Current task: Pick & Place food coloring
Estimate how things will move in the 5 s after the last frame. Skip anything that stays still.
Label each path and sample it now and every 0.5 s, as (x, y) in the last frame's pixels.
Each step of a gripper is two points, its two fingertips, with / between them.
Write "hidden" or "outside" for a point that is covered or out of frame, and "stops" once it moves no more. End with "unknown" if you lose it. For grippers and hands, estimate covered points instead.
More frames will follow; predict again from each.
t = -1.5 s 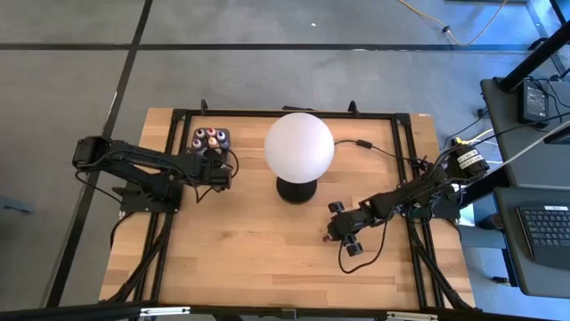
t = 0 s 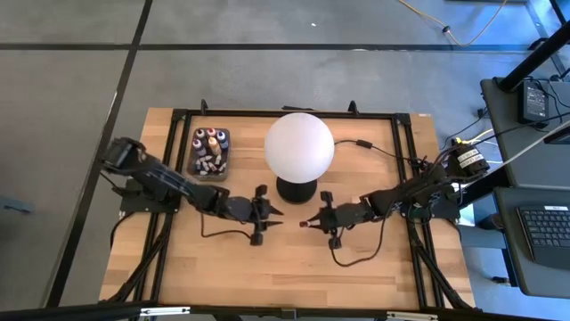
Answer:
small red food coloring bottle: (305, 224) (302, 221) (302, 220) (301, 221) (300, 222) (294, 215) hidden hidden hidden hidden (212, 164)
robot's left gripper: (283, 215)/(282, 222) (294, 219)/(294, 231) (298, 216)/(298, 227) (301, 219)/(300, 228) (301, 221)/(300, 226) (298, 219)/(298, 224) (245, 181)/(247, 186) (213, 164)/(217, 168) (206, 161)/(210, 165) (207, 164)/(213, 169) (252, 192)/(252, 201)
robot's right gripper: (308, 227)/(308, 223) (305, 224)/(305, 220) (304, 224)/(304, 219) (304, 224)/(303, 220) (304, 225)/(304, 221) (312, 225)/(311, 213) (318, 222)/(317, 209) (318, 222)/(317, 209) (318, 222)/(317, 209) (318, 222)/(317, 209) (330, 216)/(328, 202)

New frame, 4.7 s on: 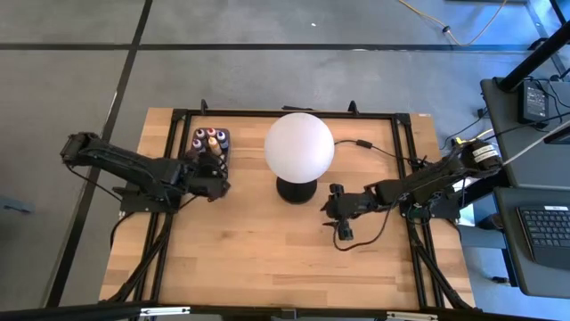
robot's left gripper: (215, 164)/(222, 169) (250, 203)/(248, 214) (240, 173)/(239, 183) (231, 160)/(232, 168) (226, 159)/(226, 167) stops
robot's right gripper: (323, 224)/(321, 211) (335, 196)/(336, 182) (341, 189)/(341, 176) (345, 174)/(345, 162) (355, 177)/(354, 165) (362, 176)/(360, 163) stops

